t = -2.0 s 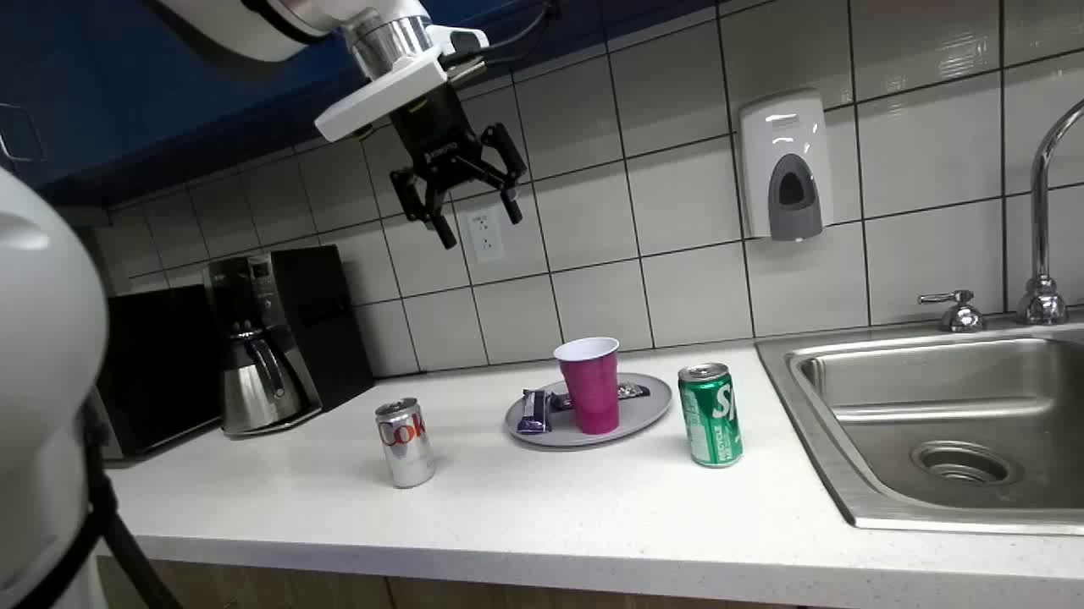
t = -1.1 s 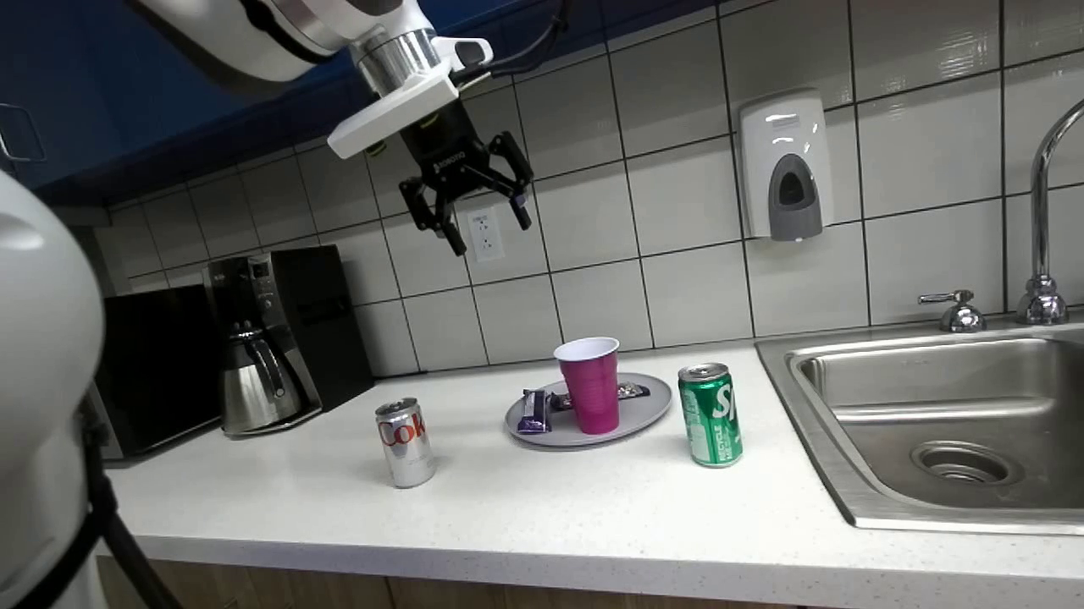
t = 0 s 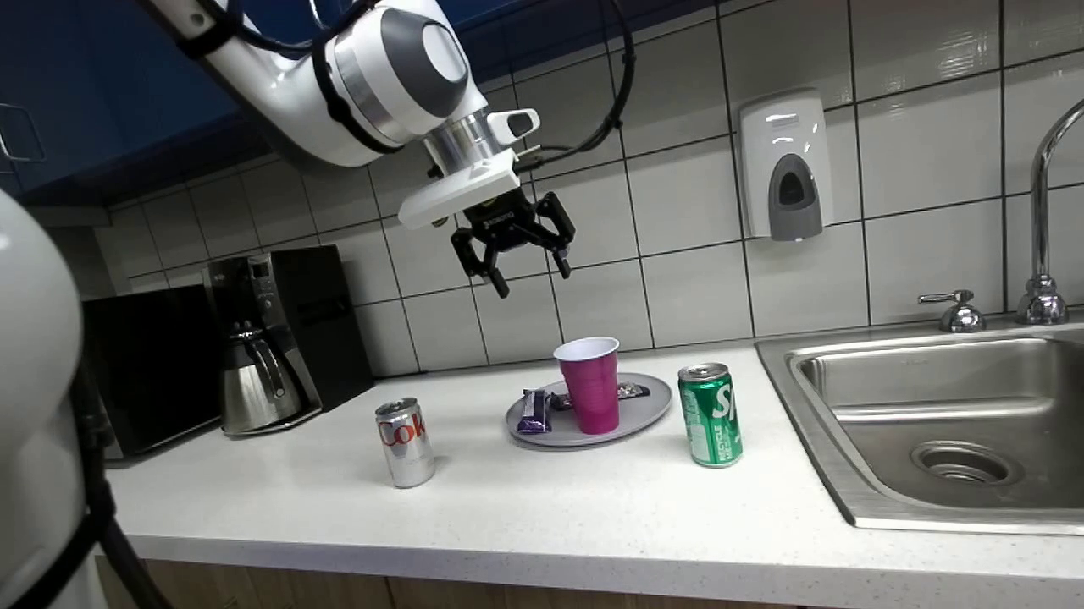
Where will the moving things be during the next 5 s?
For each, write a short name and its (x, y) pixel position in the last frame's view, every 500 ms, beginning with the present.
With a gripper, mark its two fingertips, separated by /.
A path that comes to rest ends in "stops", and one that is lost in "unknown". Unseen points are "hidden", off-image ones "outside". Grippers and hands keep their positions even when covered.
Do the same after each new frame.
magenta plastic cup: (591, 384) (591, 384) (591, 384) (591, 384) (591, 384) (591, 384) (591, 384) (591, 384) (589, 379) (589, 354) (598, 341)
gripper: (565, 274)/(507, 294) (575, 289)/(518, 308) (579, 310)/(525, 327) (577, 326)/(522, 340) (581, 343)/(526, 355) (582, 350)/(527, 360) (583, 357)/(536, 363) (570, 364)/(555, 366) (566, 357)/(563, 357) (565, 332)/(562, 332) (571, 318)/(569, 318)

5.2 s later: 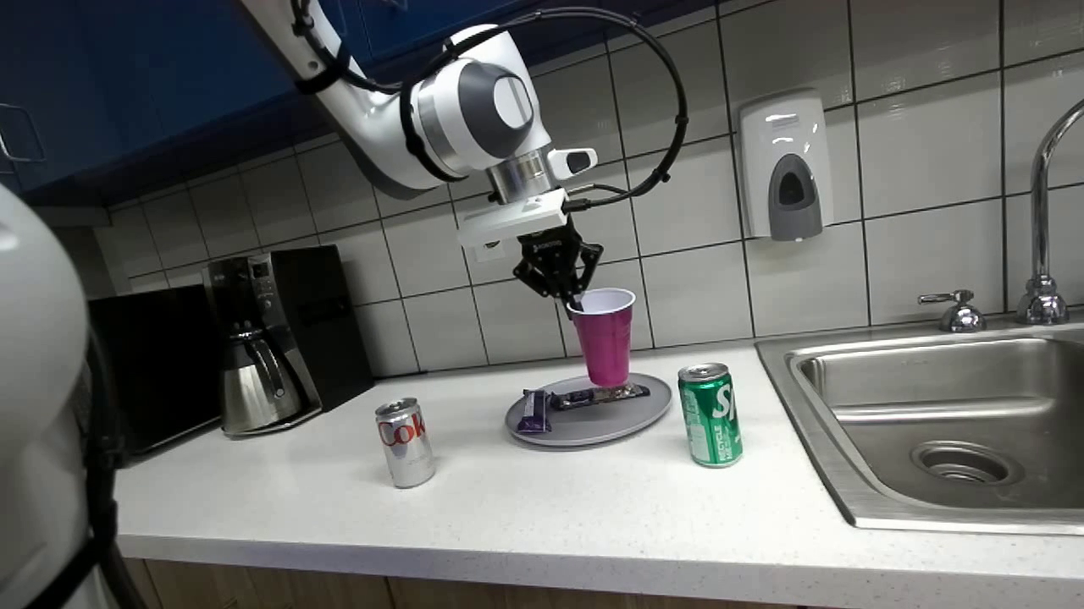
magenta plastic cup: (603, 337) (644, 331) (681, 328) (705, 331) (718, 339) (721, 349) (719, 360) (713, 367) stops
gripper: (578, 316)/(576, 317) (616, 312)/(613, 313) (653, 308)/(650, 309) (676, 311)/(673, 312) (692, 322)/(689, 323) (695, 334)/(692, 335) (695, 339)/(686, 340) (713, 329)/(668, 337) (707, 308)/(647, 321) (680, 296)/(622, 310) (638, 307)/(586, 316)

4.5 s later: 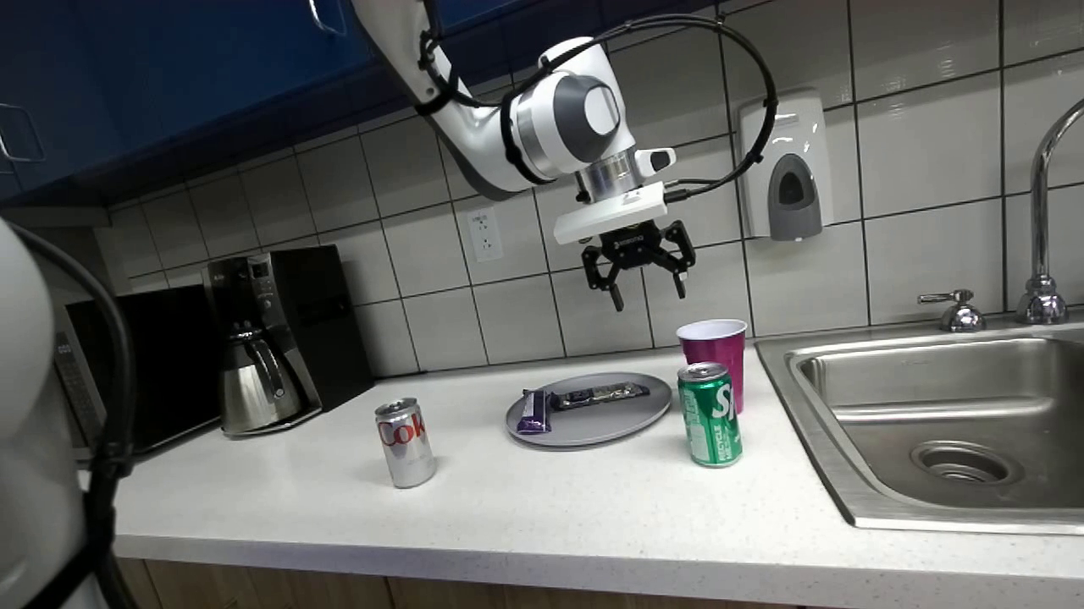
gripper: (682, 296)/(624, 310) (641, 306)/(589, 315) (610, 326)/(567, 327) (603, 339)/(566, 335) (606, 356)/(574, 349) (609, 368)/(579, 359) (604, 381)/(578, 370) (598, 390)/(575, 378) (597, 396)/(574, 384) stops

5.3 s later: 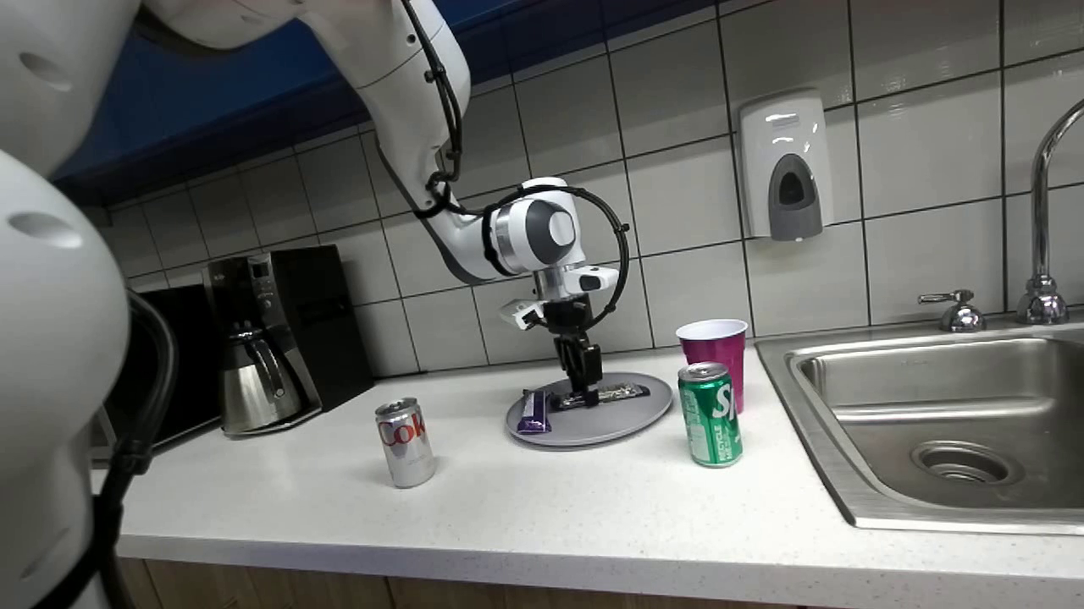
long dark snack bar: (598, 396) (596, 393) (594, 376) (614, 363) (633, 350) (653, 337) (667, 338) (680, 342) (687, 345) (692, 351) (693, 363)
gripper: (594, 404)/(579, 396) (591, 402)/(583, 397) (591, 384)/(583, 380) (605, 370)/(596, 366) (629, 360)/(619, 356) (650, 347)/(639, 344) (666, 348)/(654, 345) (677, 351)/(665, 348) (685, 355)/(673, 353) (692, 358)/(680, 356) (699, 357)/(674, 353)

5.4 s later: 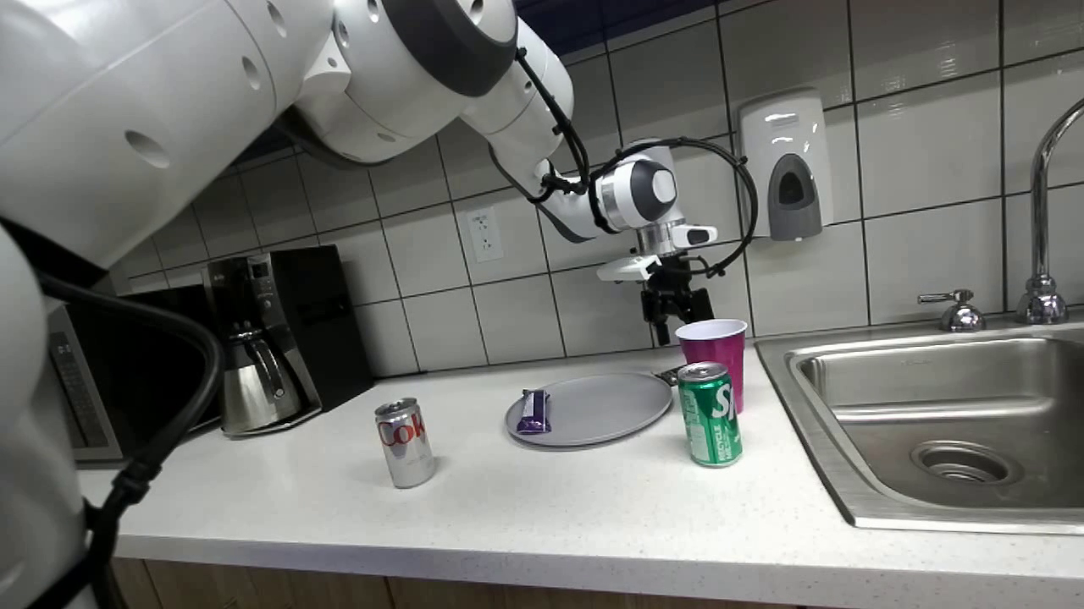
gripper: (702, 352)/(666, 347) (682, 348)/(645, 344) (656, 350)/(618, 347) (631, 355)/(589, 355) (611, 361)/(567, 365) (590, 366)/(542, 371) (568, 375)/(515, 382) (569, 385)/(513, 392) (567, 386)/(511, 395) (563, 392)/(508, 401) (563, 397)/(508, 405)

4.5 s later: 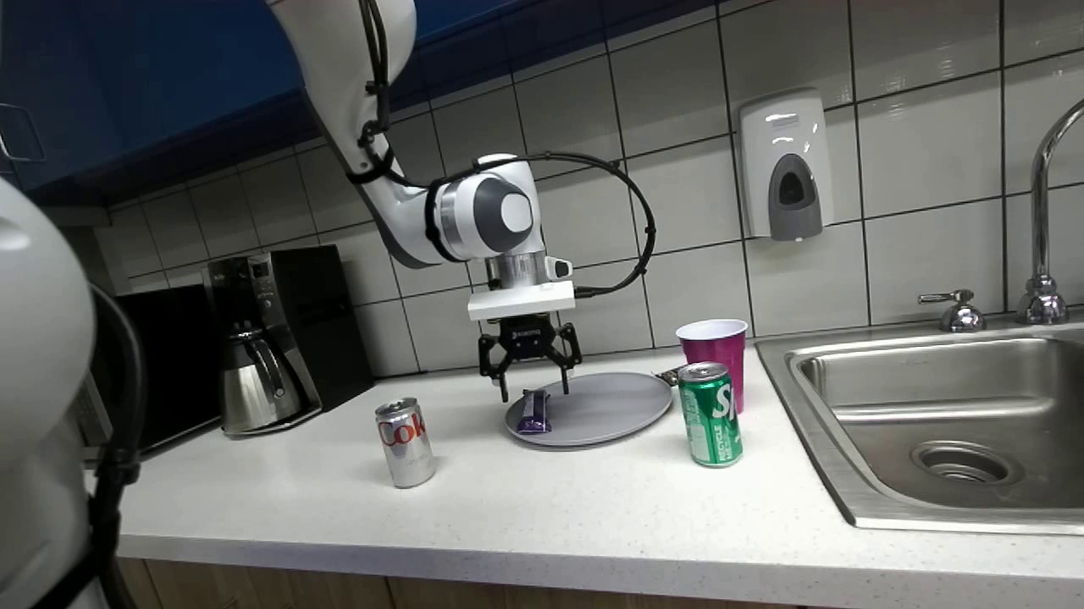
gripper: (563, 392)/(508, 400) (563, 397)/(508, 405) (558, 403)/(515, 409) (544, 407)/(533, 408) (543, 406)/(538, 406) (559, 403)/(522, 408) (565, 400)/(511, 407) (564, 401)/(510, 408) (565, 398)/(511, 405) (565, 395)/(511, 402) (559, 393)/(504, 400)

